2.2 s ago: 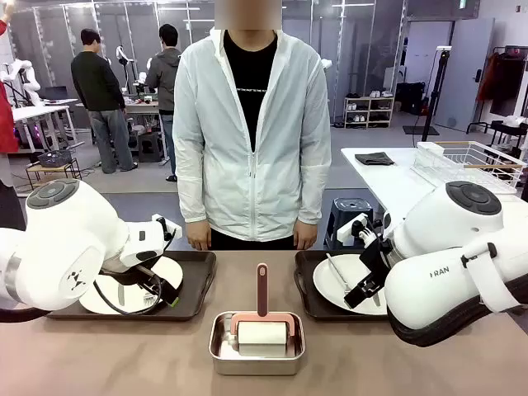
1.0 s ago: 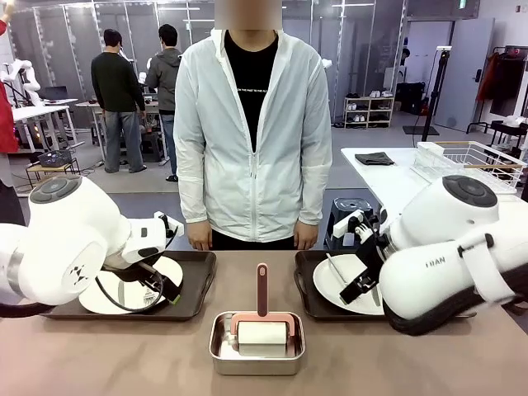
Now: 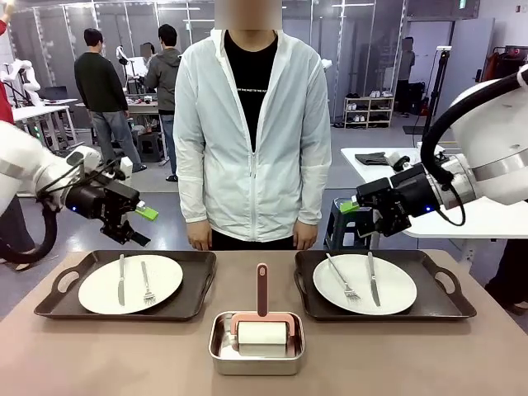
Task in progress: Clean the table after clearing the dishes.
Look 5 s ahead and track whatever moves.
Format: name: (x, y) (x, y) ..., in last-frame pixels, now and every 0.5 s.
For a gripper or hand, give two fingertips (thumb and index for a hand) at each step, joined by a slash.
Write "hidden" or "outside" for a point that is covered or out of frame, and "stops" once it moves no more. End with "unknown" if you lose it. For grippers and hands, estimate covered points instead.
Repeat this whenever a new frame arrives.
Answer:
dark brown tray: (380, 285) (380, 285) (380, 285) (380, 285) (380, 285) (380, 285) (380, 285) (380, 285) (380, 285) (380, 285) (368, 277)
white plate: (365, 284) (365, 284) (365, 284) (365, 284) (365, 284) (365, 284) (365, 284) (365, 284) (365, 284) (365, 284) (356, 277)
silver table knife: (374, 280) (374, 280) (374, 280) (374, 280) (374, 280) (374, 280) (374, 280) (374, 280) (374, 280) (374, 280) (364, 272)
hand on the left: (210, 246)/(205, 251) (210, 246)/(205, 251) (211, 246)/(206, 251) (211, 246)/(206, 251) (212, 246)/(207, 251) (212, 246)/(207, 251) (214, 245)/(209, 250) (216, 244)/(211, 250) (249, 238)/(250, 247) (276, 245)/(273, 257) (286, 259)/(282, 270)
hand on the right: (295, 245)/(299, 250) (295, 245)/(299, 250) (295, 245)/(299, 250) (295, 245)/(300, 250) (295, 245)/(300, 250) (295, 245)/(300, 250) (297, 245)/(302, 250) (299, 245)/(304, 250) (365, 242)/(375, 244) (403, 247)/(415, 253) (381, 238)/(393, 245)
robot's left gripper: (154, 220)/(148, 243) (160, 221)/(156, 254) (157, 222)/(153, 254) (139, 209)/(140, 244) (85, 188)/(93, 220) (14, 183)/(26, 215) outside/(7, 211) stops
robot's right gripper: (358, 232)/(342, 209) (348, 238)/(337, 208) (351, 236)/(340, 207) (369, 229)/(362, 196) (418, 213)/(418, 177) (506, 217)/(511, 178) (520, 220)/(526, 181) stops

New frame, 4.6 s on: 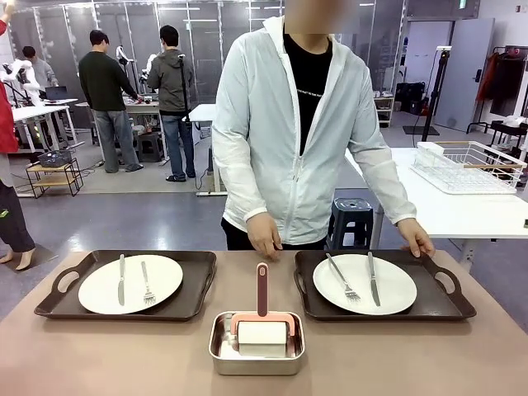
dark brown tray: (380, 285) (365, 275) (371, 247) (377, 220) (385, 191) (394, 180) (398, 178) stops
white plate: (365, 284) (354, 275) (364, 247) (374, 220) (383, 191) (394, 178) (397, 177) stops
silver fork: (343, 278) (333, 272) (349, 246) (364, 220) (377, 193) (389, 180) hidden hidden hidden (394, 179) hidden
silver table knife: (374, 280) (361, 270) (367, 244) (373, 217) (381, 190) (390, 177) hidden hidden hidden (394, 175) (394, 175)
hand on the left: (280, 247)/(276, 259) (288, 262)/(283, 272) (309, 246)/(305, 254) (332, 227)/(329, 235) (369, 201)/(365, 207) (392, 186)/(389, 192) (394, 183)/(391, 191) outside outside (398, 176)/(394, 182) outside
hand on the right: (406, 248)/(418, 256) (375, 235)/(386, 243) (362, 216)/(374, 221) (351, 201)/(364, 204) outside outside outside outside outside outside outside
robot's right gripper: (522, 220)/(526, 181) (522, 220)/(526, 181) (522, 220)/(526, 181) (522, 220)/(526, 181) (522, 220)/(526, 181) (479, 219)/(475, 186) (383, 224)/(367, 209) (347, 247)/(330, 244) (344, 247)/(328, 244) (335, 250)/(321, 253) (294, 254)/(287, 265)

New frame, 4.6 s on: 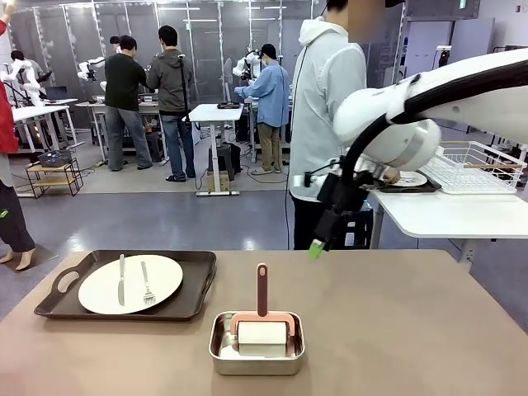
pink lint roller: (262, 314) (262, 314) (262, 314) (262, 314) (262, 314) (262, 314) (262, 314) (262, 314) (262, 305) (282, 282) (300, 264)
hand on the left: (398, 176)/(394, 182) outside outside outside outside outside outside outside outside outside (404, 153)/(402, 160)
robot's right gripper: (324, 251)/(312, 256) (291, 256)/(284, 268) (278, 262)/(273, 273) (263, 269)/(261, 279) (262, 279)/(261, 288) (264, 282)/(262, 291) (263, 290)/(262, 294) (263, 292)/(263, 292) (262, 281)/(261, 283) (273, 245)/(271, 247) (322, 242)/(316, 241)

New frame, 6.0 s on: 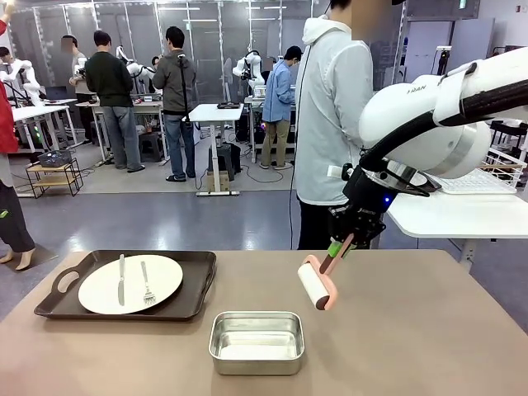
pink lint roller: (323, 276) (328, 284) (326, 291) (340, 297) (358, 302) (387, 305) (433, 306) (469, 308) (490, 306) (497, 296) (496, 293)
white plate: (398, 177) (398, 177) (398, 177) (398, 177) (398, 177) (396, 175) (393, 165) (393, 155) (398, 154) stops
silver table knife: hidden hidden (440, 107) (438, 121) (435, 138) (434, 148) stops
dark grey cloth: hidden hidden (373, 145) hidden hidden hidden (390, 142) (401, 142) stops
hand on the left: outside outside (439, 116)/(442, 121) (427, 138)/(428, 144) (413, 164)/(411, 171) (404, 174)/(402, 182) (402, 159)/(400, 167) (399, 147)/(395, 157) stops
robot's right gripper: (341, 257)/(333, 255) (349, 268)/(342, 265) (346, 278)/(339, 274) (351, 288)/(345, 284) (367, 293)/(361, 288) (410, 293)/(403, 288) (459, 288)/(450, 285) (487, 286)/(477, 285) (510, 289)/(500, 289) (510, 268)/(500, 268) (510, 270)/(499, 270)

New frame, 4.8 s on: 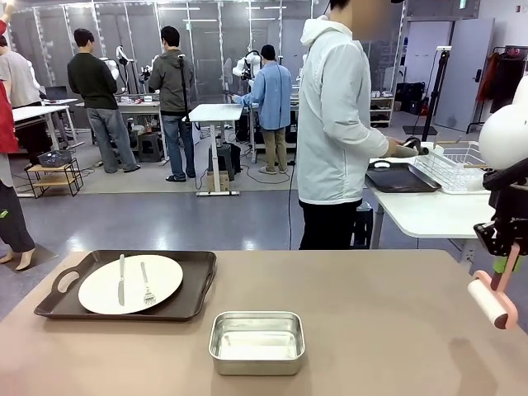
pink lint roller: (496, 292) (496, 293) (496, 293) (464, 265) (379, 256) (272, 271) (265, 290) (266, 295) (264, 302) (259, 309) (256, 314)
white plate: (394, 152) (417, 148) (463, 128) hidden hidden (486, 153) stops
dark grey cloth: (410, 147) (400, 131) hidden hidden hidden (373, 148) hidden hidden (376, 159) hidden hidden
hand on the left: (398, 144)/(394, 153) (414, 142)/(411, 152) (458, 124)/(455, 133) outside outside (495, 144)/(500, 140) (421, 183)/(425, 186) (367, 198)/(374, 201) (335, 206)/(343, 209) (336, 204)/(343, 207) (327, 206)/(329, 211)
hand on the right: (404, 144)/(414, 146) outside outside outside outside outside outside outside (370, 153)/(379, 149) outside outside
robot's right gripper: (510, 269)/(499, 269) (510, 270)/(499, 270) (510, 270)/(499, 270) (488, 249)/(479, 251) (371, 214)/(367, 219) (280, 245)/(278, 250) (268, 265)/(267, 270) (268, 263)/(267, 268) (266, 283)/(265, 288) (258, 290)/(257, 295) (257, 291)/(256, 296)

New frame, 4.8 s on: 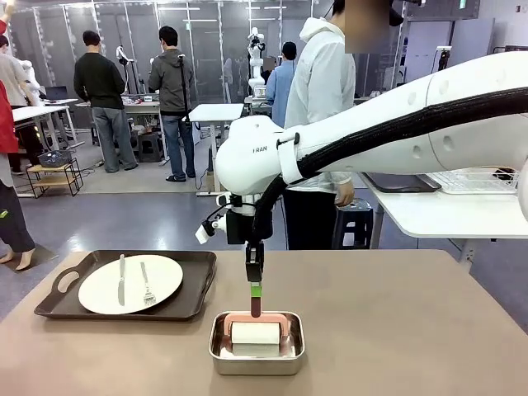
hand on the left: (336, 203)/(342, 206) (314, 210)/(309, 218) (214, 230)/(210, 238) (225, 234)/(221, 239) (233, 243)/(229, 249) (218, 247)/(213, 254) (203, 248)/(198, 255) (202, 249)/(197, 256) (203, 250)/(198, 256) (174, 247)/(165, 256) (138, 244)/(125, 256)
hand on the right: outside (332, 190)/(336, 194) (319, 219)/(321, 225) (312, 234)/(314, 240) (319, 245)/(323, 251) (308, 249)/(313, 255) (294, 248)/(299, 255) (291, 247)/(296, 255) (291, 247)/(296, 255) (267, 249)/(274, 258) (238, 252)/(246, 261)
robot's right gripper: (257, 292)/(256, 296) (257, 282)/(254, 296) (256, 263)/(253, 281) (258, 257)/(255, 277) (258, 256)/(254, 276) (258, 256)/(254, 276) (263, 227)/(253, 240) (296, 192)/(282, 181) (395, 194)/(394, 166) outside outside

